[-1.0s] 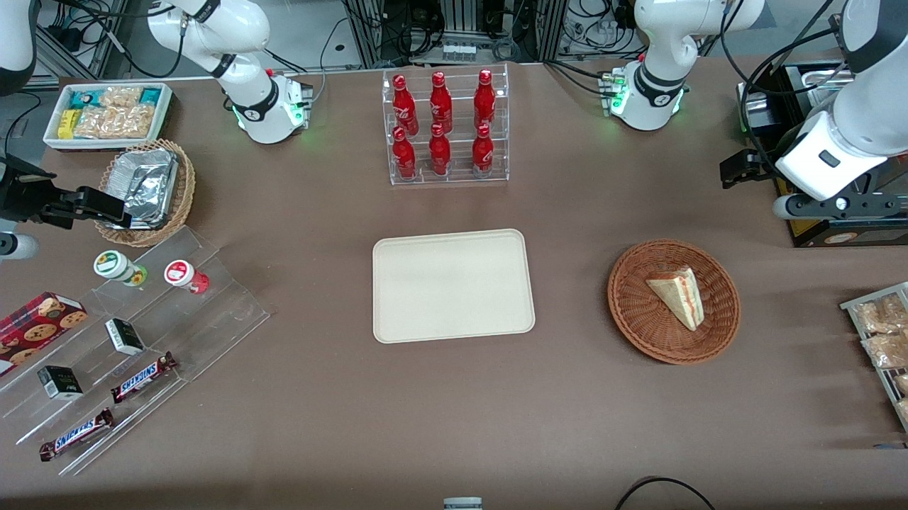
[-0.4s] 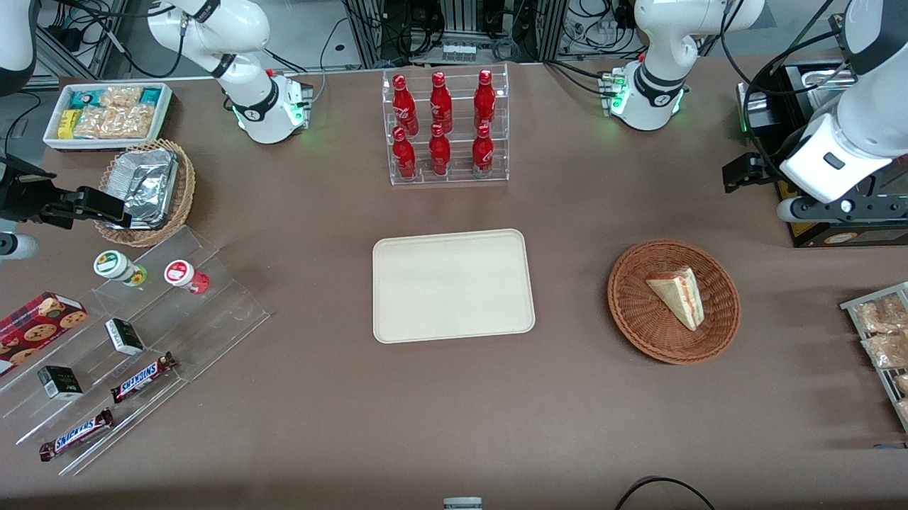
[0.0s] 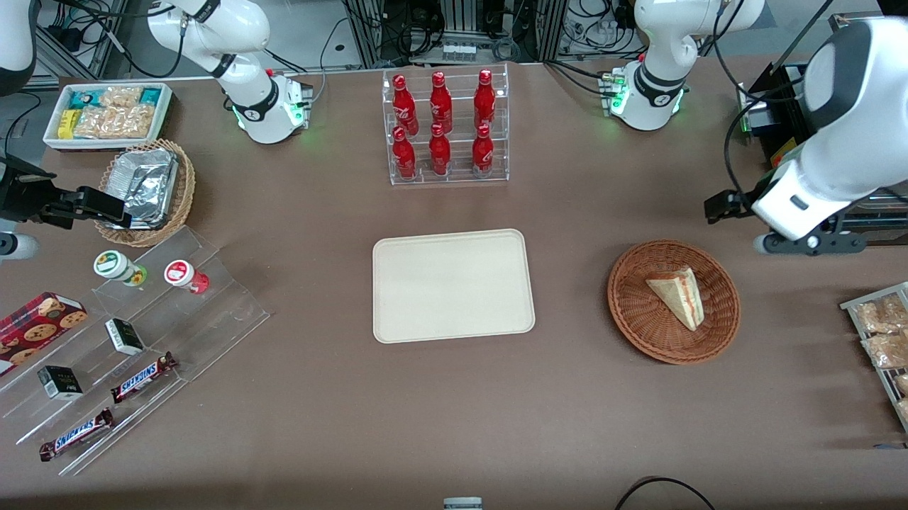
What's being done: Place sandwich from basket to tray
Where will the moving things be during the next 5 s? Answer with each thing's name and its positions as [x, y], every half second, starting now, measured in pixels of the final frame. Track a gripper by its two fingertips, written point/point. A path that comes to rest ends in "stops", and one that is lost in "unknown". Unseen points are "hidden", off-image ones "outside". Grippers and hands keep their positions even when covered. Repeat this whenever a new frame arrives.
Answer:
triangular sandwich: [680, 296] [680, 296] [680, 296] [680, 296] [680, 296] [680, 296] [680, 296] [667, 290] [616, 284] [546, 282] [496, 281]
gripper: [711, 220]/[764, 219] [683, 255]/[729, 254] [668, 273]/[710, 269] [663, 287]/[697, 269] [666, 286]/[699, 267] [664, 288]/[696, 269] [669, 286]/[684, 277] [673, 272]/[679, 269] [614, 261]/[620, 259] [537, 255]/[544, 254] [493, 258]/[499, 258]

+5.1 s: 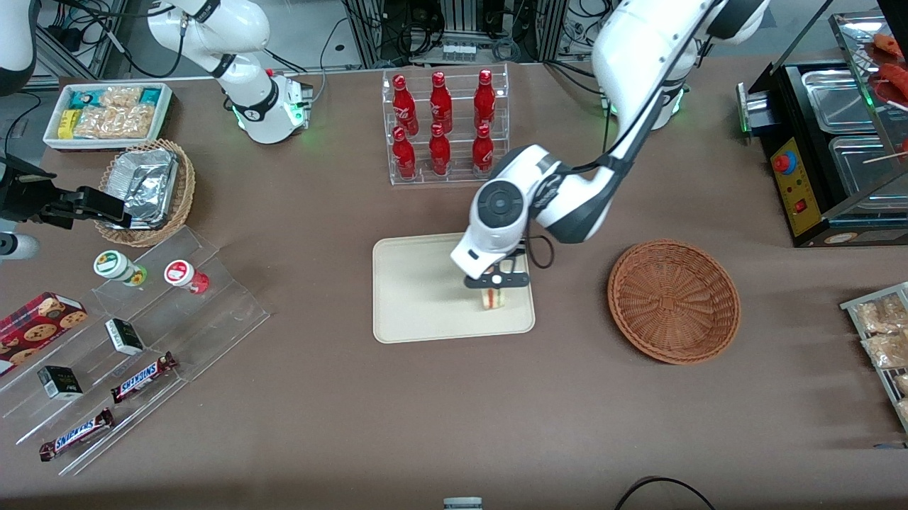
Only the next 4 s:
triangular sandwich: [491, 281] [465, 279] stops
gripper: [487, 258]/[493, 258] [459, 259]/[465, 258] [456, 261]/[462, 261] [458, 265]/[464, 264] [453, 267]/[465, 265] [436, 270]/[474, 265] [465, 274]/[508, 270] [527, 286]/[573, 280] [600, 284]/[649, 283]

